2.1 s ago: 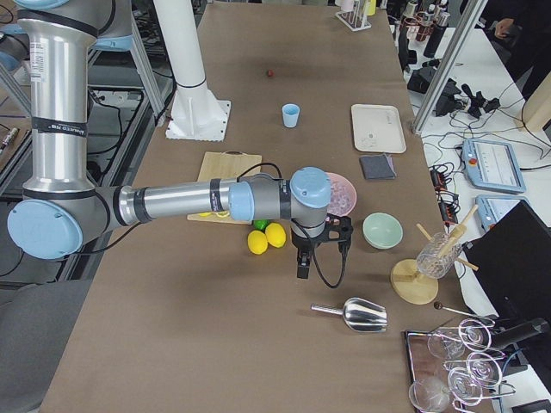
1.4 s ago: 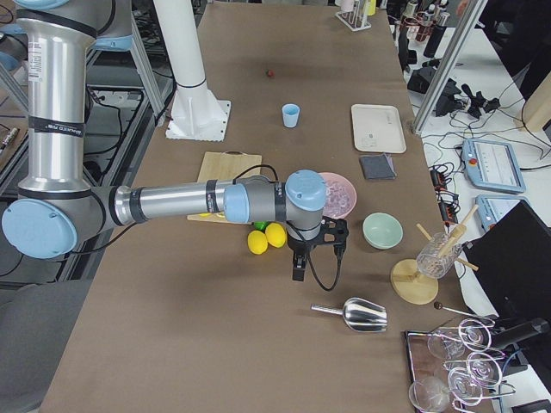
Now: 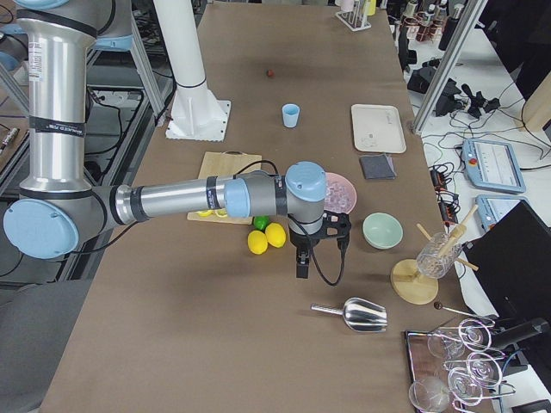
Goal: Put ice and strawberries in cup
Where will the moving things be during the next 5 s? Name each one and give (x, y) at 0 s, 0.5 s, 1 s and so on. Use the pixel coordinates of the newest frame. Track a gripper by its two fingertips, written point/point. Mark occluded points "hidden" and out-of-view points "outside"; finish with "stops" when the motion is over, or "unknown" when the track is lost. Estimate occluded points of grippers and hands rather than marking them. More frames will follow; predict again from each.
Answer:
robot's right gripper: (305, 246)/(303, 275) (307, 242)/(305, 271) (307, 242)/(305, 270) (308, 240)/(306, 269) (309, 238)/(308, 267) (319, 224)/(318, 251) (333, 183)/(332, 206) (328, 162)/(327, 182) (327, 170)/(325, 188) (329, 174)/(327, 193) (330, 180)/(328, 198)

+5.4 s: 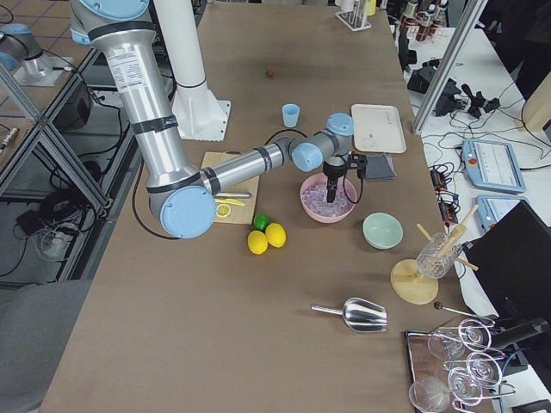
clear ice cube: (325, 200) (325, 200) (325, 200) (325, 194) (328, 183) (331, 171) (315, 144) (300, 117) (292, 103) hidden hidden
robot's right gripper: (331, 183)/(329, 201) (330, 182)/(328, 201) (327, 183)/(325, 201) (325, 185)/(324, 198) (327, 188)/(326, 194) (329, 168)/(329, 174) (325, 115)/(324, 121) (302, 96)/(302, 101) (293, 103)/(292, 108) (293, 97)/(291, 108) (311, 92)/(308, 110)

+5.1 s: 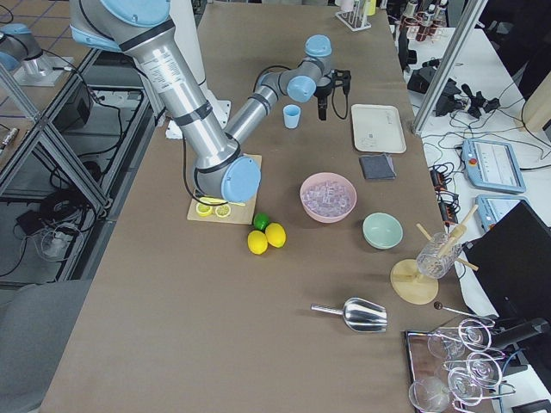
clear ice cube: (330, 204) (330, 204) (330, 204) (330, 204) (330, 204) (330, 204) (330, 204) (330, 203) (329, 201) (332, 197) (337, 191)
robot's right gripper: (323, 101)/(322, 119) (344, 153)/(350, 172) (340, 179)/(346, 196) (329, 180)/(334, 198) (325, 187)/(329, 203) (325, 188)/(329, 204) (324, 187)/(328, 202) (323, 189)/(327, 204) (324, 190)/(326, 201) (326, 182)/(328, 193) (332, 177)/(335, 189)

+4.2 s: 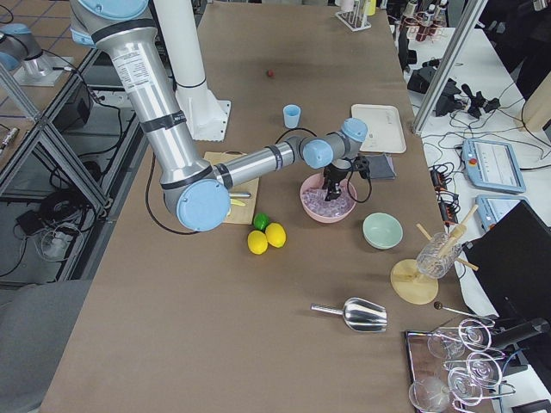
clear ice cube: (329, 200) (334, 195) (336, 181) (330, 150) (324, 120) (307, 111) (294, 110) (290, 110) hidden hidden hidden
robot's right gripper: (324, 189)/(326, 199) (327, 178)/(329, 189) (336, 181)/(339, 193) (343, 143)/(347, 155) (327, 106)/(327, 117) (305, 98)/(304, 107) (295, 100)/(294, 109) (290, 100)/(289, 109) (290, 99)/(289, 108) (293, 92)/(291, 107) (300, 98)/(298, 116)

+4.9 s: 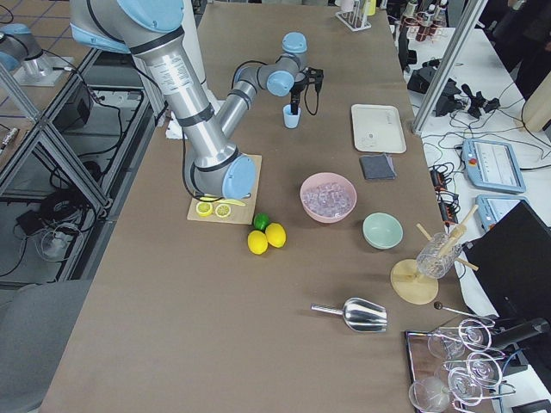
red strawberry: hidden hidden (269, 73) (269, 73) (269, 73) (269, 73) (269, 73) (269, 73) (273, 70) (278, 66) (286, 64)
robot's left gripper: outside (340, 1)/(336, 8) (319, 24)/(317, 31) (294, 46)/(292, 53) (279, 58)/(277, 67) (276, 59)/(273, 68) (273, 61)/(270, 70) (271, 63)/(267, 73) (269, 67)/(268, 71) (272, 62)/(271, 65) (288, 61)/(287, 63)
robot's right gripper: (297, 96)/(295, 113) (311, 102)/(311, 121) (322, 119)/(323, 139) (326, 126)/(327, 145) stops

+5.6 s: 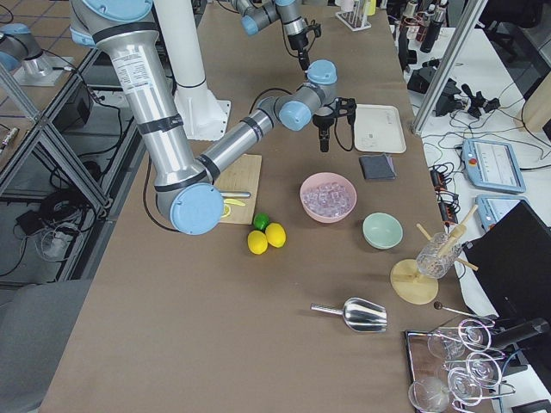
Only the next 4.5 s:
robot's left gripper: (308, 73)/(308, 76) (305, 93)/(305, 96) (296, 102)/(296, 105) (294, 102)/(293, 105) (294, 94)/(292, 102) (320, 67)/(319, 76) (343, 57)/(342, 66) (348, 28)/(346, 38) outside outside
robot's right gripper: (324, 131)/(325, 150) (325, 130)/(325, 150) (326, 130)/(326, 150) (327, 130)/(327, 150) (327, 129)/(328, 149) (328, 126)/(329, 146) (327, 126)/(328, 145) (326, 126)/(327, 146) (338, 148)/(341, 169) (337, 214)/(341, 239)

